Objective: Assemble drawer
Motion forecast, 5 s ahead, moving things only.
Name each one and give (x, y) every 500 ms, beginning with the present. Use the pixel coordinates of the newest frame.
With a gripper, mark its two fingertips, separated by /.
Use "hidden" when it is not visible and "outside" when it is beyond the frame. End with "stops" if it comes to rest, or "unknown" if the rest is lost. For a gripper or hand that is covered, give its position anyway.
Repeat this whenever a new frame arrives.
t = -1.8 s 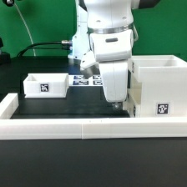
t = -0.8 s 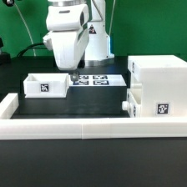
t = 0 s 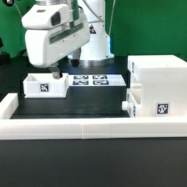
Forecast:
white drawer with knob: (46, 85) (46, 85) (46, 85) (46, 85) (46, 85) (46, 85) (46, 85) (47, 86) (52, 80) (55, 77) (60, 80)
gripper: (59, 77)/(73, 67) (53, 75)/(75, 68) (53, 75)/(79, 72) (53, 80)/(78, 79) (53, 86)/(77, 84) (54, 88)/(75, 87) (63, 88)/(66, 87) (64, 87)/(65, 87) (69, 81)/(70, 81) (73, 77)/(74, 77) (72, 78)/(73, 78)

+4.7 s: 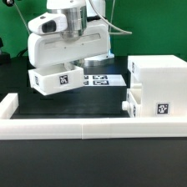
white drawer with knob: (56, 78) (63, 81) (71, 83) (82, 84) (84, 84) (84, 85) (82, 84) (80, 84) (89, 84) (104, 84) (107, 84)
gripper: (73, 77)/(74, 77) (74, 79)/(75, 78) (74, 79)/(75, 79) (81, 81)/(81, 80) (82, 81)/(82, 81) (79, 81)/(79, 81) (72, 81)/(72, 80) (77, 81)/(77, 81) (83, 81)/(83, 80) (102, 81)/(102, 81) (102, 81)/(102, 81)

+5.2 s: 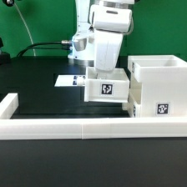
white drawer with knob: (106, 85) (96, 85) (99, 84) (104, 85) (108, 86) (113, 86) (114, 88) (114, 89) (114, 89) (114, 89) (117, 89)
gripper: (100, 81)/(100, 81) (92, 81)/(92, 81) (94, 81)/(94, 81) (95, 83)/(95, 83) (98, 84)/(98, 83) (105, 84)/(105, 84) (107, 86)/(107, 85) (107, 86)/(107, 86) (106, 86)/(106, 85) (107, 86)/(107, 85) (110, 86)/(110, 86)

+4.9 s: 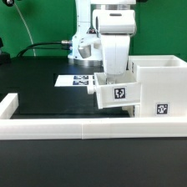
white drawer with knob: (117, 89) (118, 90) (119, 90) (120, 90) (121, 90) (120, 90) (120, 90) (120, 90) (120, 90) (122, 89) (133, 88)
gripper: (109, 86)/(109, 85) (111, 86)/(111, 86) (114, 86)/(114, 86) (114, 86)/(113, 85) (113, 86)/(113, 86) (114, 89)/(112, 84) (114, 85)/(111, 76) (91, 71)/(90, 63) (75, 75)/(75, 66) (73, 93)/(75, 82) (93, 94)/(96, 81)

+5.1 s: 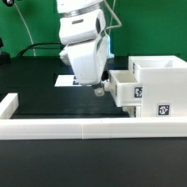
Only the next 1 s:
white drawer with knob: (135, 88) (149, 88) (154, 88)
gripper: (97, 94)/(101, 81) (115, 94)/(119, 80) (120, 94)/(124, 80)

